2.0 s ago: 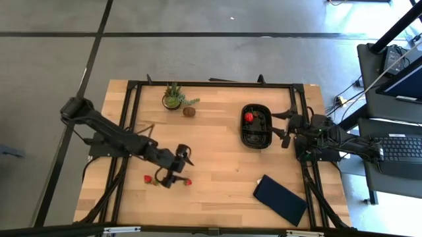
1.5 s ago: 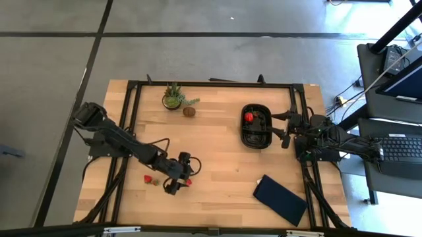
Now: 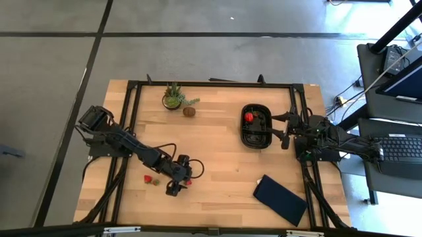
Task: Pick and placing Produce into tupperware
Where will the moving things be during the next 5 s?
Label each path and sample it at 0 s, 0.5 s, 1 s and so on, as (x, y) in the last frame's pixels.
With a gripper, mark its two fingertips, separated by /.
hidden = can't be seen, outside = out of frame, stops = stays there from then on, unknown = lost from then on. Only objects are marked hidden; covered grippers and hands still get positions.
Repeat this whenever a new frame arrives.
small red strawberry: (187, 182) (187, 182) (187, 182) (187, 182) (205, 160) (224, 137) (243, 125) (252, 121) stops
robot's left gripper: (191, 174)/(188, 187) (192, 176)/(188, 188) (192, 177)/(189, 186) (191, 178)/(189, 185) (199, 165)/(197, 171) (226, 135)/(225, 142) (246, 120)/(246, 126) (254, 117)/(255, 123) (252, 118)/(253, 123) (236, 113)/(236, 118) (198, 125)/(197, 129)

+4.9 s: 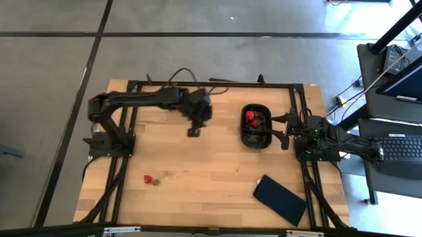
small leafy strawberry: (155, 182) (155, 182) (155, 182) (155, 182) hidden hidden hidden hidden hidden hidden (191, 162)
robot's left gripper: (206, 121)/(205, 125) (178, 144)/(177, 147) (175, 147)/(174, 156) (170, 161)/(170, 171) (162, 171)/(163, 182) (159, 173)/(161, 183) (157, 175)/(160, 185) (158, 177)/(159, 183) (158, 178)/(158, 180) (160, 178)/(160, 178) (178, 168)/(178, 169)

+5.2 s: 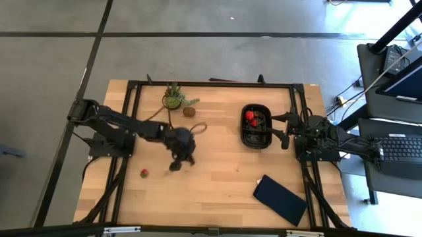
small leafy strawberry: (191, 162) (221, 129) (244, 118) (251, 120) (249, 121) stops
robot's left gripper: (195, 162)/(195, 162) (219, 124)/(219, 125) (247, 114)/(247, 114) (253, 116)/(253, 116) (250, 119)/(250, 119) (250, 118)/(251, 120) (245, 108)/(245, 119) (209, 115)/(209, 126) (180, 142)/(178, 153) (162, 160)/(158, 172) (160, 167)/(156, 180)

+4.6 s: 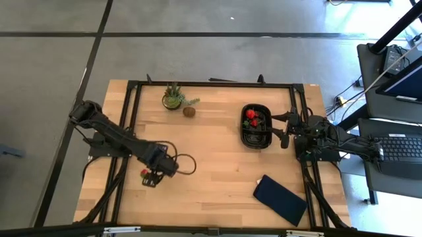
robot's left gripper: (161, 163)/(157, 175) (160, 168)/(156, 180) (153, 167)/(150, 179) (145, 165)/(147, 176) (140, 168)/(145, 178) (139, 168)/(148, 173) (137, 169)/(147, 174) (139, 168)/(149, 173) (138, 168)/(148, 174) (139, 168)/(149, 173) (141, 170)/(151, 175)

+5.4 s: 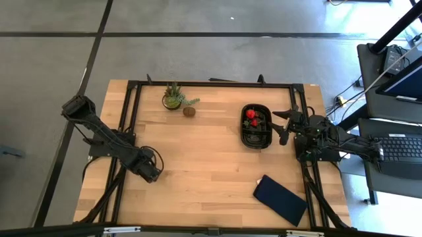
robot's left gripper: (141, 170)/(149, 174) (140, 171)/(146, 174) (143, 171)/(147, 174) (184, 163)/(186, 166) (215, 117)/(216, 122) (242, 113)/(243, 118) (250, 124)/(251, 128) (249, 117)/(251, 123) (251, 117)/(251, 128) (245, 106)/(246, 120) (212, 100)/(209, 113)

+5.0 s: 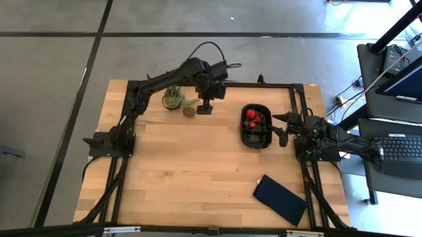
robot's left gripper: (212, 100)/(209, 113) (202, 90)/(200, 104) (189, 91)/(190, 105) (187, 101)/(187, 114) (192, 105)/(192, 118) (190, 107)/(191, 120) stops

